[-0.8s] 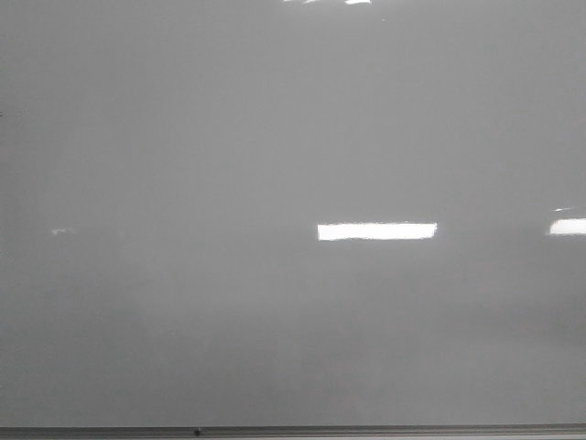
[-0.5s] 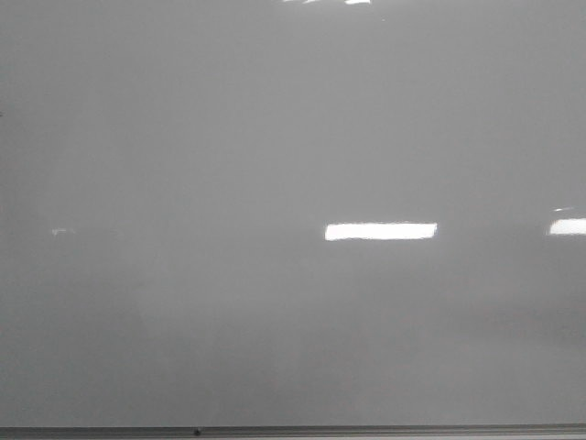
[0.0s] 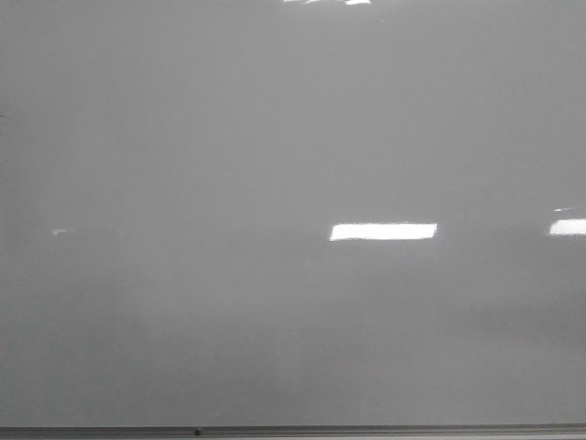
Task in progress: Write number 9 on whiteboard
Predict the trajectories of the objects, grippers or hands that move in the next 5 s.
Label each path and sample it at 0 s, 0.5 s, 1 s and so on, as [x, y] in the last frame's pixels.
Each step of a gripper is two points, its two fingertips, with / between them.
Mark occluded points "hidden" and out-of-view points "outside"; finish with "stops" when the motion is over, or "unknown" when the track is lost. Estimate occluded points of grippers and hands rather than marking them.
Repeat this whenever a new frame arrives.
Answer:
black whiteboard marker with red attachment: hidden hidden hidden hidden hidden hidden hidden [12, 90] [69, 108] [167, 139] [184, 142]
left gripper: outside outside outside outside outside outside [21, 181]/[11, 154] [21, 160]/[18, 116] [64, 183]/[68, 129] [132, 231]/[141, 192] [147, 233]/[157, 199]
right gripper: outside outside outside outside outside outside outside outside outside [432, 101]/[377, 53] [244, 127]/[190, 89]

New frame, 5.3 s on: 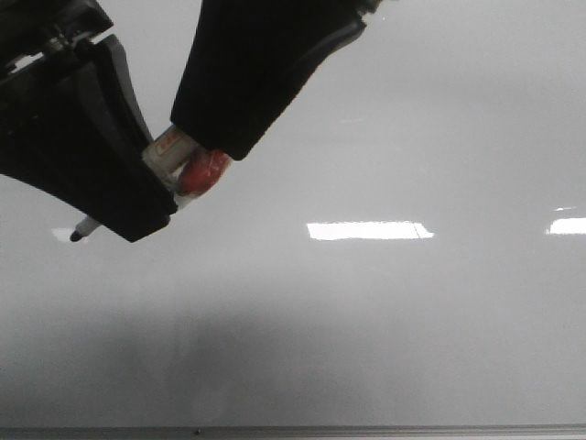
black whiteboard marker with red attachment: [187, 138] [280, 129] [344, 64] [301, 105] [300, 127] [316, 168] [282, 212] [194, 160] [134, 136] [106, 112] [88, 93]
left gripper: [154, 226]/[165, 195] [161, 224]/[159, 137] outside outside outside outside outside [99, 224]/[106, 154] [99, 216]/[100, 158] [79, 192]/[78, 153] [58, 172]/[59, 144]
right gripper: [225, 149]/[183, 117] [316, 135]/[282, 106] [360, 73]/[348, 52] [315, 112]/[304, 91] [316, 133]/[304, 111] [332, 173]/[319, 151] [304, 223]/[285, 195] [229, 178]/[199, 131] [179, 155]/[142, 98] outside outside

